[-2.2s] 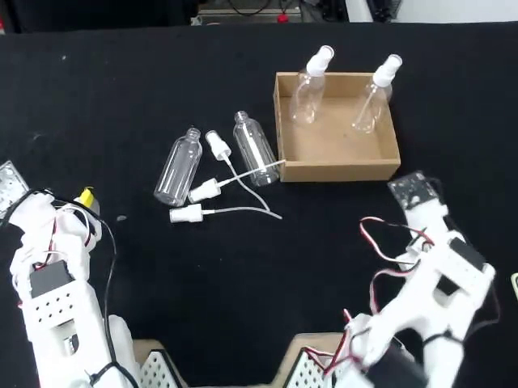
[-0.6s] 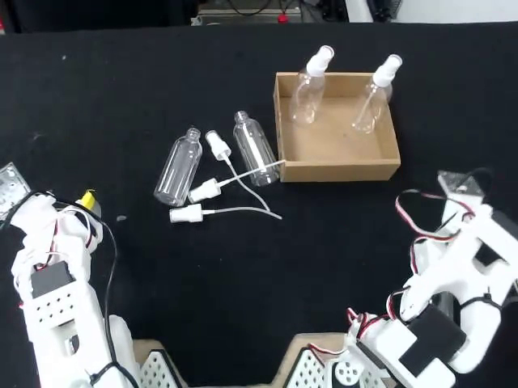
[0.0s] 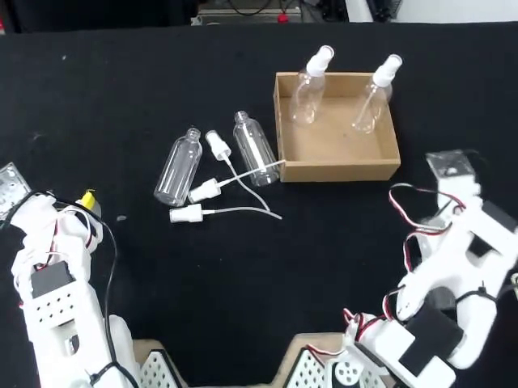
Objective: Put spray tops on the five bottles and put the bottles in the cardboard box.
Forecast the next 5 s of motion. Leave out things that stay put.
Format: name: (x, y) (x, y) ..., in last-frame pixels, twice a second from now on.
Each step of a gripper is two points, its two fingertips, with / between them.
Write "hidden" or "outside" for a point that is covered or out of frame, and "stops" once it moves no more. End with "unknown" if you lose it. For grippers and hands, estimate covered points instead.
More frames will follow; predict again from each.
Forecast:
clear plastic bottle: (437, 267) (438, 264) (438, 261) (437, 260) (445, 266) (466, 281) (468, 286) (466, 284) stops
right gripper: (418, 262)/(454, 256) (420, 262)/(454, 252) (423, 262)/(452, 249) (424, 262)/(449, 248) (432, 268)/(457, 252) (453, 283)/(477, 267) (455, 289)/(480, 273) (454, 286)/(478, 270) stops

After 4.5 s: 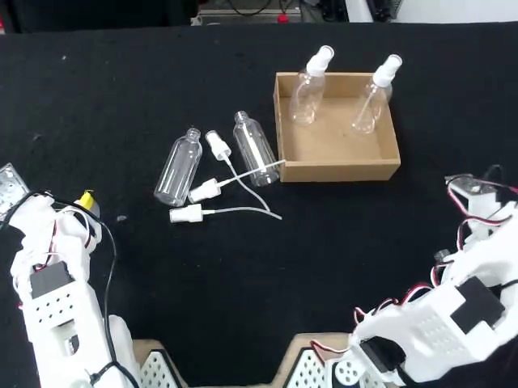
clear plastic bottle: (466, 285) (468, 282) hidden hidden hidden (460, 199) (450, 208) (440, 218) (431, 231) (431, 233) (428, 238)
right gripper: (453, 289)/(478, 272) (454, 285)/(480, 270) (458, 232)/(485, 230) (460, 180)/(488, 190) (453, 180)/(483, 192) (447, 180)/(477, 193) (436, 190)/(466, 203) (425, 200)/(456, 213) (416, 214)/(446, 226) (417, 215)/(447, 227) (414, 219)/(445, 231)

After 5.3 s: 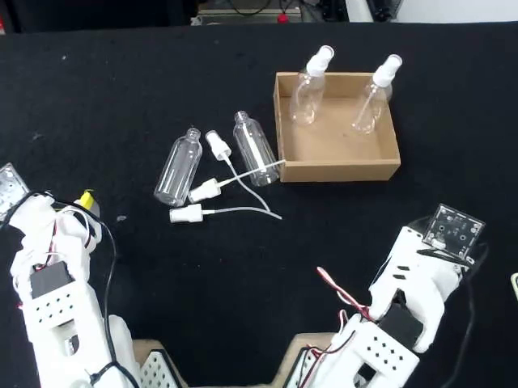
clear plastic bottle: (426, 242) (424, 244) (425, 240) (433, 221) (383, 200) (365, 202) stops
white spray top with tube: (209, 213) (209, 213) (209, 213) (209, 213) (209, 213) (209, 213) (209, 209) (177, 218) (133, 230) (120, 230) (120, 230)
left gripper: (87, 191)/(80, 195) (87, 191)/(80, 195) (87, 191)/(80, 195) (90, 190)/(82, 194) (139, 193)/(115, 197) (185, 198)/(159, 216) (193, 196)/(176, 220) (157, 211)/(149, 230) (105, 208)/(92, 241) (88, 193)/(71, 237) (101, 196)/(90, 239)
right gripper: (411, 224)/(443, 234) (409, 226)/(441, 235) (411, 222)/(442, 231) (416, 205)/(449, 213) (366, 193)/(401, 193) (346, 198)/(382, 196) (346, 198)/(381, 196) (343, 202)/(380, 199) (344, 201)/(380, 198) stops

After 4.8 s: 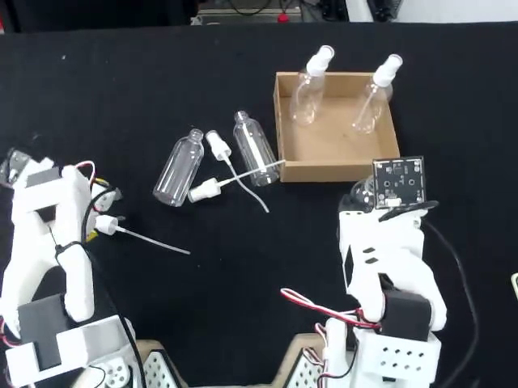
clear plastic bottle: (363, 201) (363, 201) (359, 201) (335, 200) (287, 199) (248, 199) (248, 204) (248, 204) (248, 204) (248, 204) (254, 202)
white spray top with tube: (120, 230) (118, 231) (111, 237) hidden hidden (114, 110) (195, 95) (231, 100) (240, 123) (249, 146) (262, 163)
left gripper: (100, 192)/(89, 238) (99, 203)/(90, 239) (90, 220)/(84, 238) outside (53, 148)/(33, 153) (129, 81)/(102, 86) (217, 68)/(184, 63) (258, 75)/(223, 67) (276, 97)/(238, 83) (294, 119)/(252, 99) (288, 138)/(243, 116)
right gripper: (345, 198)/(380, 196) (345, 198)/(380, 196) (341, 198)/(377, 195) (318, 199)/(352, 192) (270, 198)/(304, 183) (229, 200)/(266, 174) (231, 205)/(266, 179) (231, 205)/(266, 179) (231, 205)/(266, 179) (231, 205)/(266, 179) (236, 202)/(272, 179)

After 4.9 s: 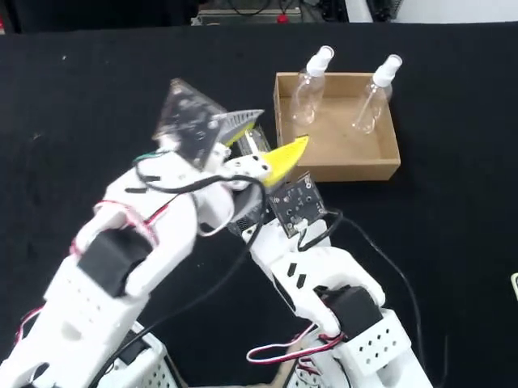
clear plastic bottle: (248, 204) (276, 193) (300, 151) (318, 111) (314, 112) (309, 113) (307, 114) (305, 115) (302, 113) (300, 112) (308, 118)
white spray top with tube: (256, 164) (286, 159) (311, 120) (329, 84) (325, 87) (321, 89) (318, 92) (314, 92) (309, 89) (306, 86) (319, 94)
left gripper: (308, 137)/(264, 112) (206, 142)/(162, 133) (183, 167)/(142, 163) (180, 191)/(143, 188) stops
right gripper: (231, 205)/(266, 179) (258, 194)/(295, 176) (283, 150)/(318, 139) (302, 107)/(334, 104) (298, 108)/(330, 105) (295, 109)/(326, 106) (293, 110)/(324, 107) (292, 110)/(322, 106) (288, 108)/(319, 104) (286, 106)/(318, 103) (291, 103)/(333, 102)

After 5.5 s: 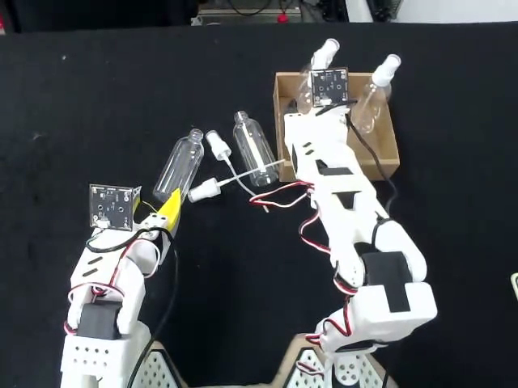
clear plastic bottle: (308, 119) (307, 125) (309, 128) (314, 129) (315, 130) (315, 130) (314, 130) (312, 129) (310, 129) stops
right gripper: (291, 102)/(337, 102) (290, 103)/(337, 103) (296, 111)/(344, 109) (305, 117)/(356, 112) (347, 118)/(397, 116) (364, 120)/(410, 120) (350, 122)/(392, 122) (335, 125)/(373, 125) (326, 131)/(360, 130) (317, 138)/(348, 136) (306, 141)/(335, 137)

